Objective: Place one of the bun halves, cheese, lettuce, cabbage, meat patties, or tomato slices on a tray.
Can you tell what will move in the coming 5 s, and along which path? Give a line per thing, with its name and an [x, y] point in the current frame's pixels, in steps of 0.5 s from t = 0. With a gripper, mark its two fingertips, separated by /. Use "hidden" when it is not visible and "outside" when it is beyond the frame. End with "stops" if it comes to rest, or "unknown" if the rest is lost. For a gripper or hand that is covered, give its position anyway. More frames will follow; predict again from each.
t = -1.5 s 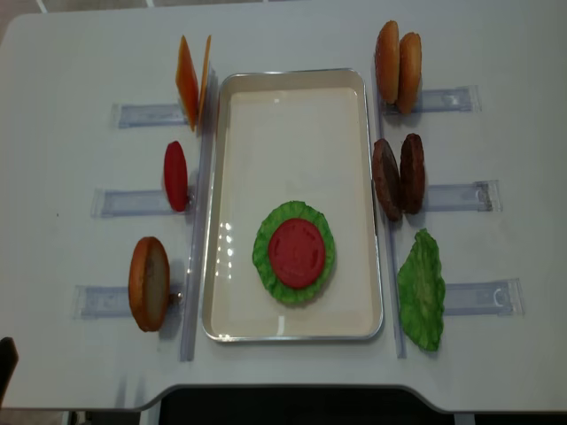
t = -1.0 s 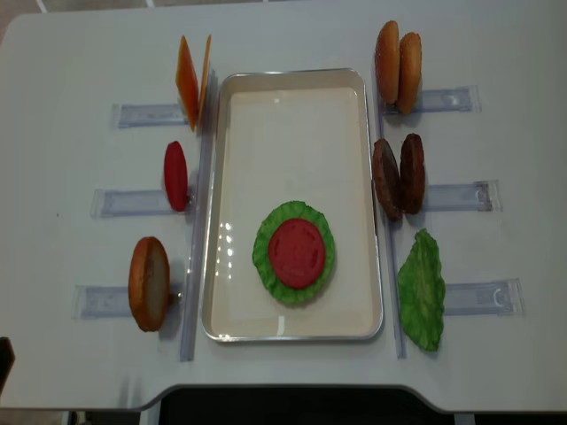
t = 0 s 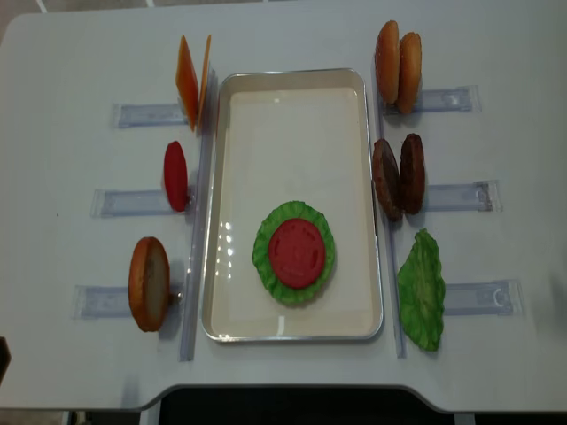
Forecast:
right gripper: outside outside outside [493, 48]/[547, 45] [448, 85]/[500, 81] [401, 123]/[452, 118] [360, 156]/[410, 149] [353, 159]/[402, 152] [346, 163]/[394, 156] [348, 174]/[395, 166] [355, 172]/[402, 165]

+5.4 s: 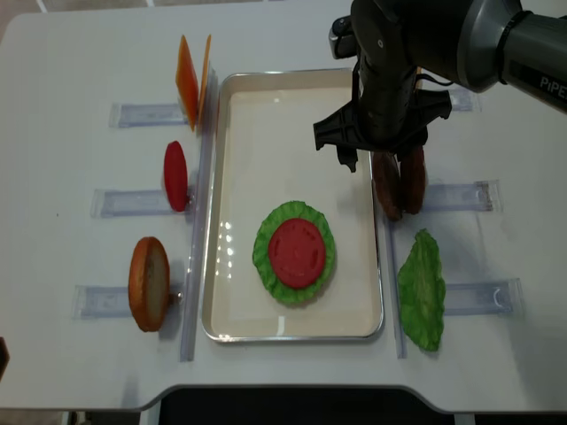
brown meat patty: [387, 179] [387, 179] [396, 179] [396, 167] [378, 143] [338, 161] [281, 226] [285, 196] [296, 210] [292, 229] [287, 241]
right gripper: [353, 172]/[400, 165] [363, 179]/[399, 172] [382, 172]/[405, 168] [388, 156]/[404, 154] [372, 129]/[389, 128] [336, 147]/[353, 145] [282, 212]/[296, 212] [292, 178]/[301, 183] [301, 195]/[308, 200] [296, 212]/[303, 217] [291, 223]/[298, 228]

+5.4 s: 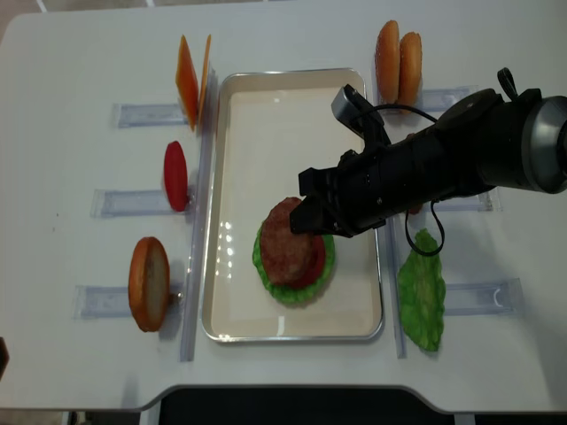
right gripper: [291, 223]/[298, 228] [284, 221]/[311, 233] [293, 215]/[324, 224] [305, 208]/[337, 212] [341, 165]/[379, 162] [413, 111]/[454, 109] [486, 57]/[529, 56] outside outside outside outside

